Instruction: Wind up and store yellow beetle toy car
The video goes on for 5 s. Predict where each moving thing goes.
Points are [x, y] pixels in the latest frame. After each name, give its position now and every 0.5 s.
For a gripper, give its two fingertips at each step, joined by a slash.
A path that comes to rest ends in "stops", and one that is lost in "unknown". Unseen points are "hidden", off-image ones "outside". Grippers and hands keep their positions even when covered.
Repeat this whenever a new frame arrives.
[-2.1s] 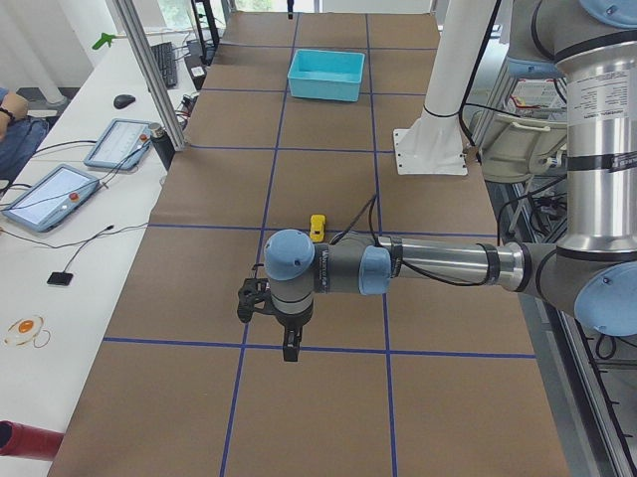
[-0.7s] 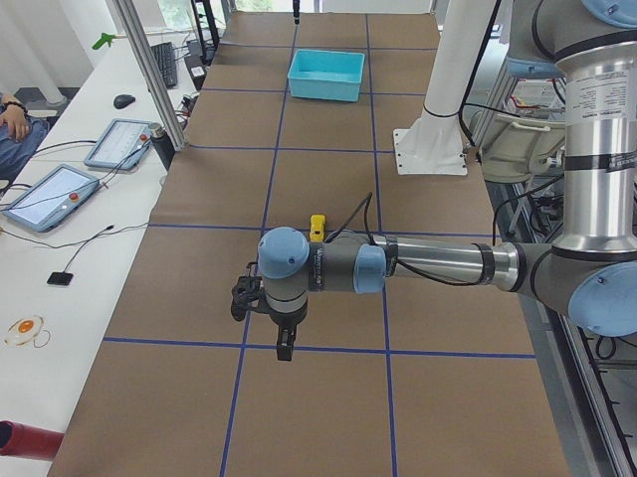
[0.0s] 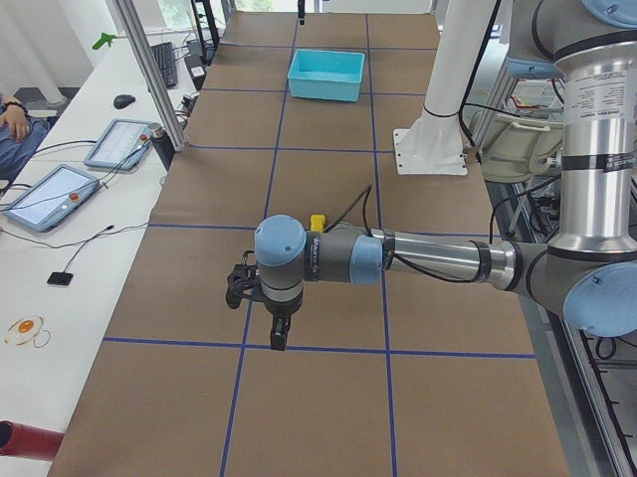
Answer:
robot's left gripper: [280, 340]/[288, 304] [285, 284]/[298, 253] [309, 208]/[332, 189] [320, 180]/[347, 170] [313, 177]/[341, 176] [311, 192]/[337, 191] [313, 207]/[338, 205] [309, 211]/[335, 209] [308, 217]/[333, 215] stops

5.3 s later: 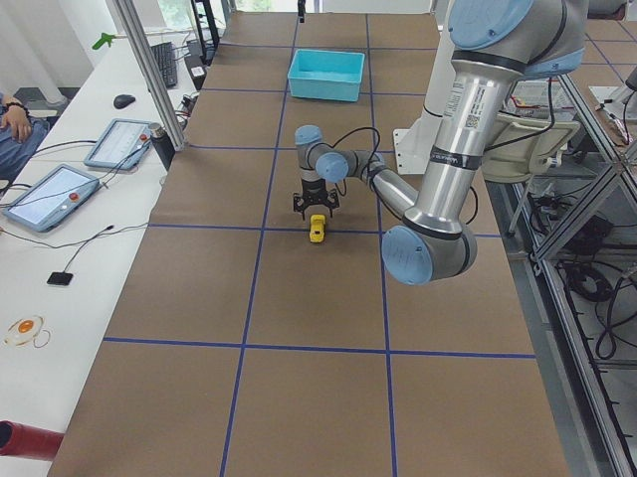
yellow beetle toy car: [317, 228] [317, 228] [317, 228] [316, 226] [316, 220] [315, 215] [315, 211] [315, 206] [313, 207] [311, 211] [310, 215]
robot's left gripper: [305, 220]/[330, 218] [307, 220]/[329, 218] [306, 221]/[328, 219] [310, 221]/[324, 220] [309, 214]/[323, 213] [309, 205]/[323, 205] [308, 202]/[322, 202] [308, 198]/[321, 198] [307, 200]/[321, 199] [304, 204]/[317, 204] [304, 207]/[317, 208]

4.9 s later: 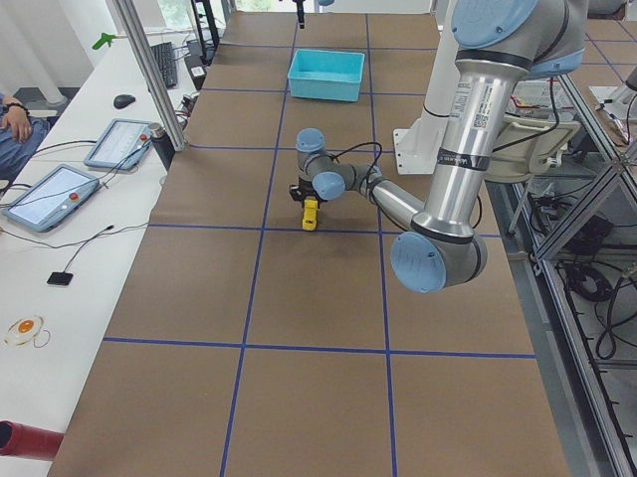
yellow beetle toy car: [310, 215] [310, 219] [311, 223] [313, 230] [315, 237] [316, 243] [317, 249] [317, 251] [317, 250] [328, 200] [338, 150]
robot's left gripper: [304, 207]/[318, 207] [304, 210]/[317, 210] [306, 215]/[319, 216] [308, 223]/[322, 223] [311, 229]/[325, 229] [314, 235]/[328, 236] [313, 241]/[327, 242] [313, 242]/[327, 243] [311, 249]/[328, 250] [305, 248]/[331, 250] [302, 248]/[328, 249]

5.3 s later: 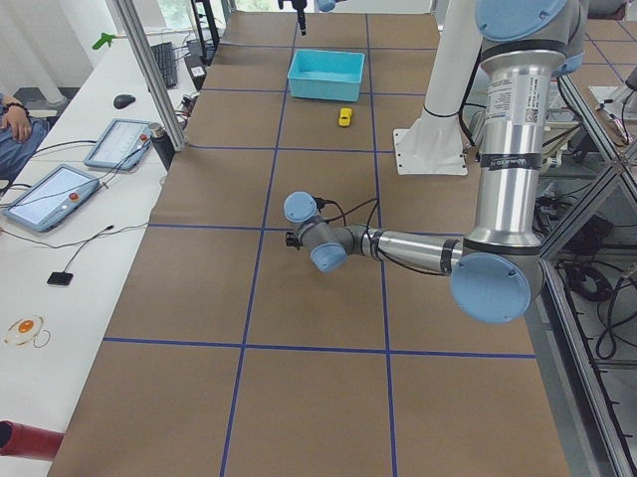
robot's left gripper: [300, 248]/[327, 249] [292, 248]/[319, 244] [273, 252]/[298, 239] [236, 256]/[258, 234] [236, 281]/[250, 251] [262, 336]/[262, 297] [297, 364]/[290, 324] [284, 355]/[277, 319] [275, 351]/[271, 315] stops
robot's right gripper: [305, 37]/[304, 27] [305, 37]/[304, 27] [300, 40]/[299, 30] [293, 43]/[297, 34] [290, 68]/[301, 59] [292, 85]/[307, 77] [306, 101]/[325, 94] [320, 103]/[340, 97] [333, 105]/[352, 100] [342, 106]/[361, 101] [345, 103]/[364, 98]

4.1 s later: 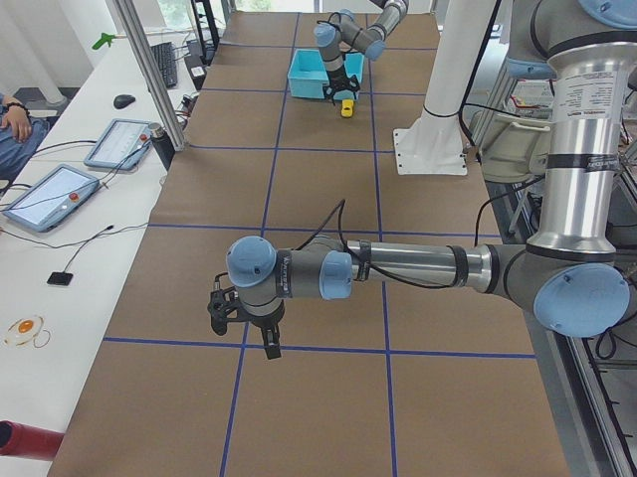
yellow beetle toy car: [347, 108] [347, 108] [347, 108] [347, 108] [348, 108] [348, 108] [349, 107] [349, 107] [344, 96] [336, 80] [327, 65]
robot's right gripper: [336, 106]/[355, 100] [342, 105]/[361, 99] [345, 103]/[364, 98] [343, 105]/[362, 100] [343, 109]/[362, 104] [346, 112]/[359, 110] [348, 114]/[358, 111] [347, 113]/[357, 110] [336, 101]/[346, 99] [316, 82]/[326, 79] [322, 70]/[330, 66]

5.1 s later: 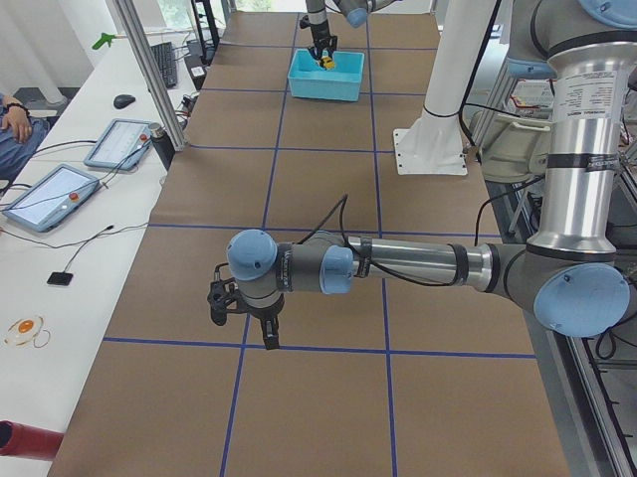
yellow beetle toy car: [326, 63] [327, 66] [327, 70] [327, 73] [326, 76] stops
robot's right gripper: [324, 69]/[332, 64] [332, 65]/[337, 59] [331, 72]/[334, 66] [329, 78]/[331, 72] [328, 82]/[330, 77] [326, 87]/[327, 82] [326, 89]/[327, 83] [322, 85]/[325, 75] [305, 76]/[309, 66] [284, 61]/[286, 51] [279, 34]/[279, 25]

